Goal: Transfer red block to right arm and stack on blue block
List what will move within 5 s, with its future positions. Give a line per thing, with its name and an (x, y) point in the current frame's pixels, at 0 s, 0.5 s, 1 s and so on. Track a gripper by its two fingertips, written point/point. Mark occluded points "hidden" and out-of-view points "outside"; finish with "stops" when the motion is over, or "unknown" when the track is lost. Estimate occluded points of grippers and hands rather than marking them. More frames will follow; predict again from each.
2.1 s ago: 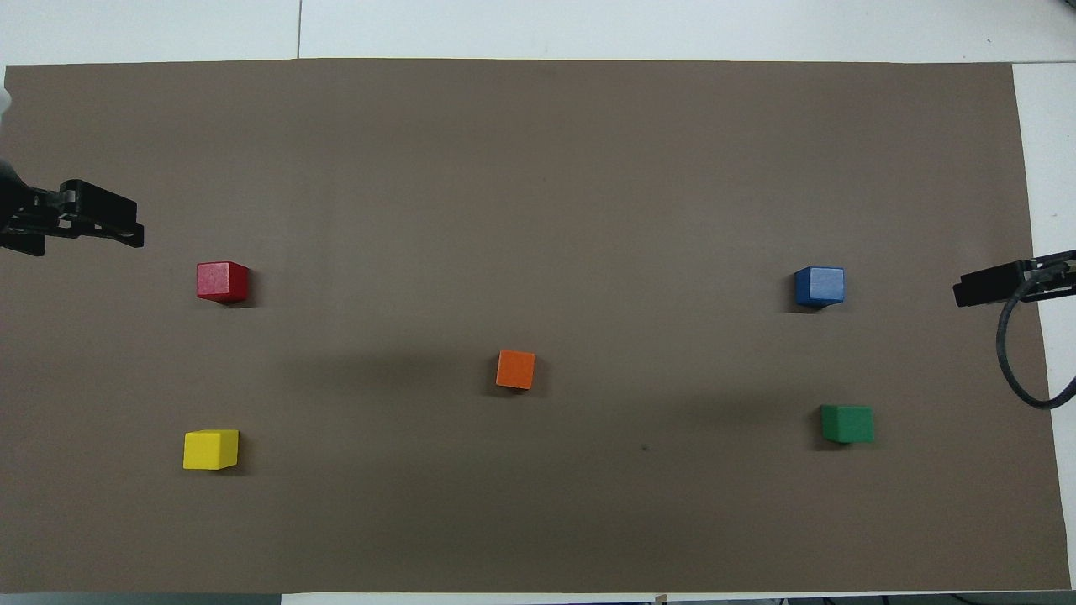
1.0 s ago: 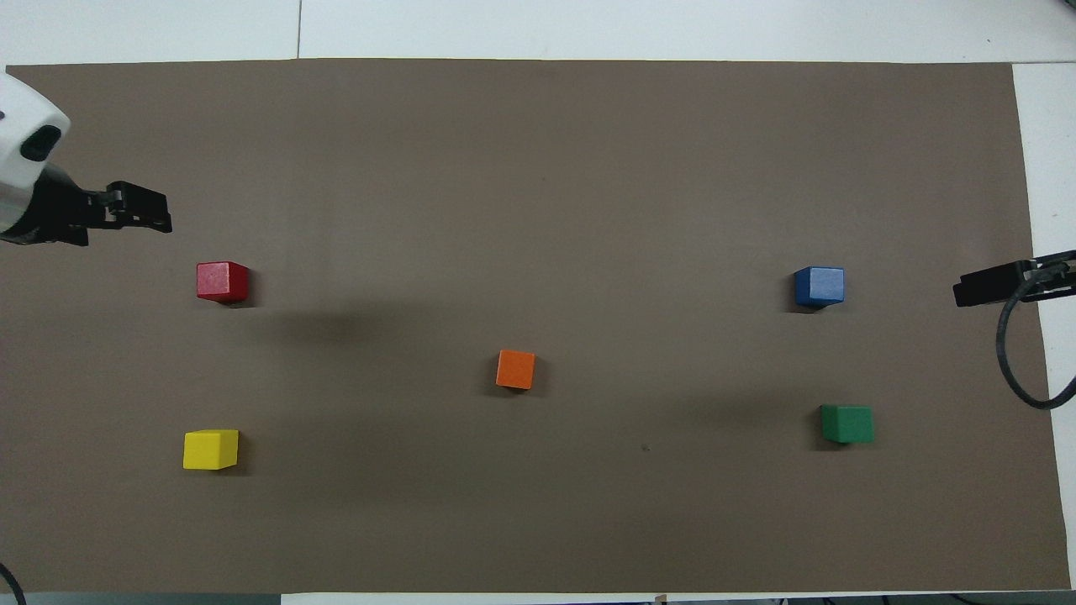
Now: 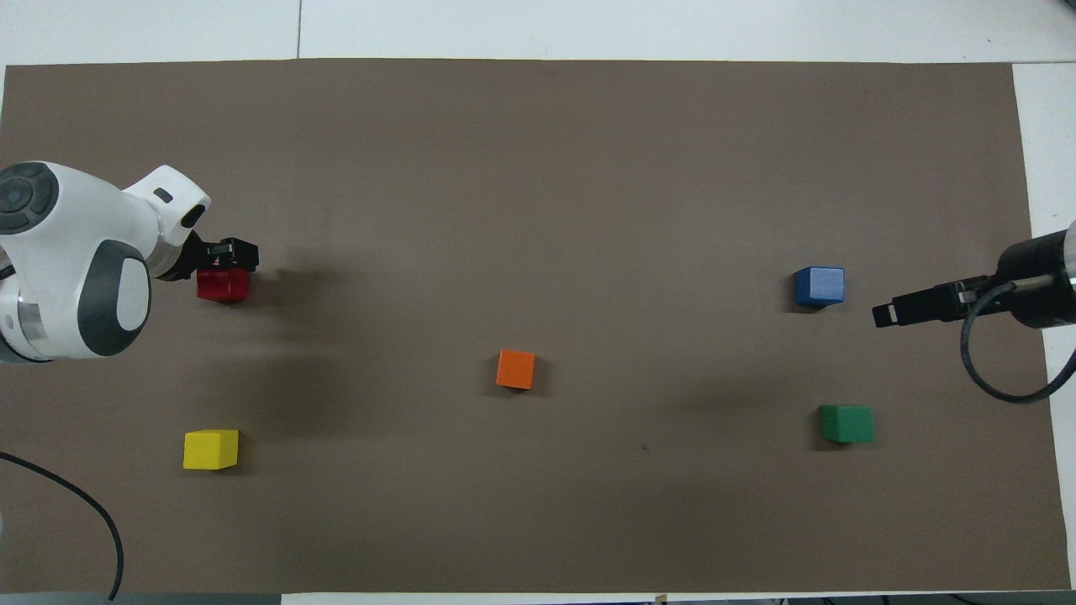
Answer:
red block: (222, 281) (218, 276) (242, 261) (373, 262) (460, 293) (531, 318) (543, 322) (543, 325) stops
robot's left gripper: (248, 262)/(187, 269) (240, 272)/(206, 278) (236, 230)/(203, 256) (388, 230)/(367, 282) (500, 269)/(493, 330) (532, 287)/(528, 345) (543, 289)/(539, 348) (542, 292)/(538, 350) stops
robot's right gripper: (940, 307)/(878, 316) (823, 298)/(798, 296) (746, 301)/(752, 296) (679, 318)/(716, 325) (628, 315)/(691, 329) (574, 335)/(641, 360) (549, 328)/(622, 355) (519, 330)/(595, 358) (501, 340)/(576, 362) (498, 342)/(584, 356) (513, 338)/(579, 346)

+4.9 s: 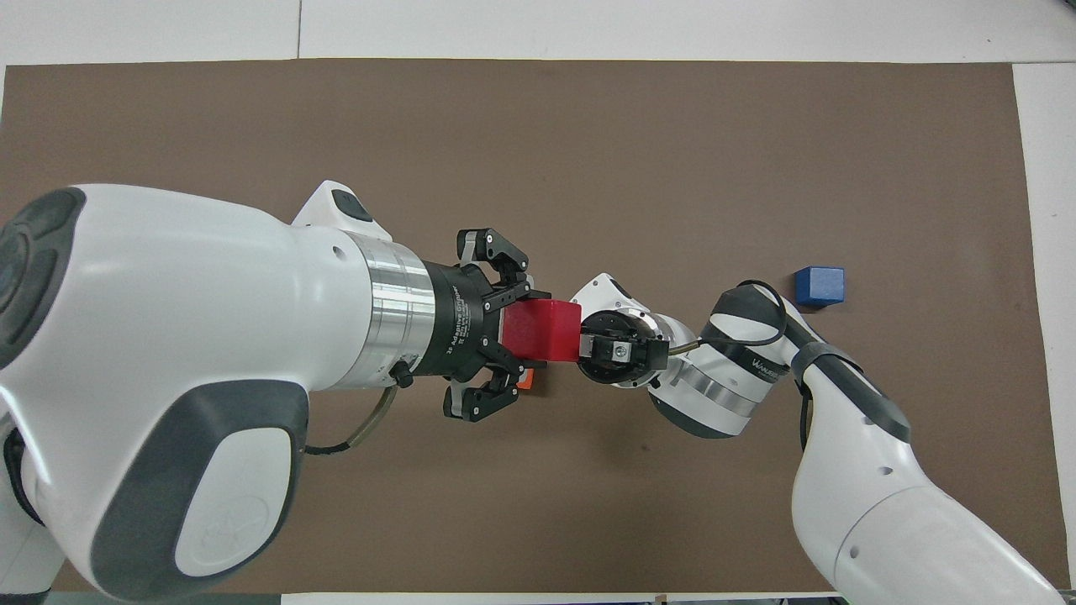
red block: (541, 331) (543, 336) (548, 333) (546, 313) (545, 259) (571, 231) (638, 254) (746, 277) (828, 283) (845, 282) (841, 278)
robot's left gripper: (540, 298)/(536, 356) (542, 303)/(538, 361) (500, 281)/(488, 384) (285, 243)/(256, 336) (136, 212)/(75, 272) (108, 213)/(22, 238) (161, 267)/(71, 281) (126, 255)/(38, 267) (139, 257)/(52, 267) stops
robot's right gripper: (510, 337)/(595, 348) (513, 343)/(566, 349) (518, 340)/(572, 347) (513, 326)/(565, 332) (509, 266)/(553, 259) (542, 253)/(565, 235) (639, 262)/(623, 256) (774, 284)/(734, 294) (872, 296)/(826, 302) (870, 285)/(830, 285) (854, 283)/(816, 285)

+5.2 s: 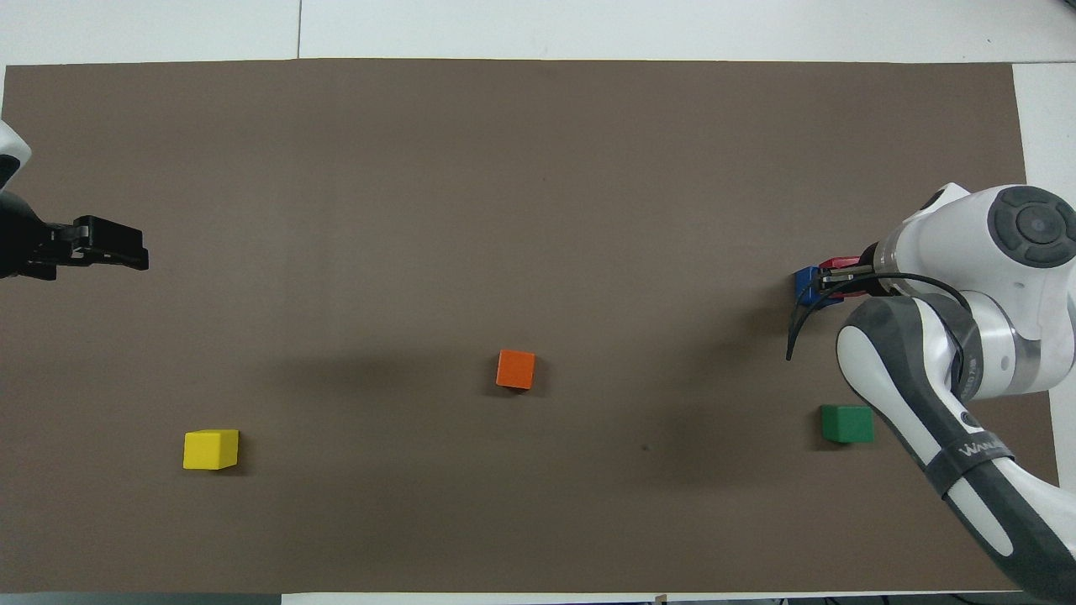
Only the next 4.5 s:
robot's right gripper: (863, 283)/(825, 285) (859, 279)/(823, 283) (855, 280)/(819, 285) (858, 283)/(813, 288) (881, 268)/(818, 276) (951, 243)/(875, 253) (1015, 272)/(929, 285) (1041, 269)/(952, 282) (1041, 259)/(952, 272) unknown

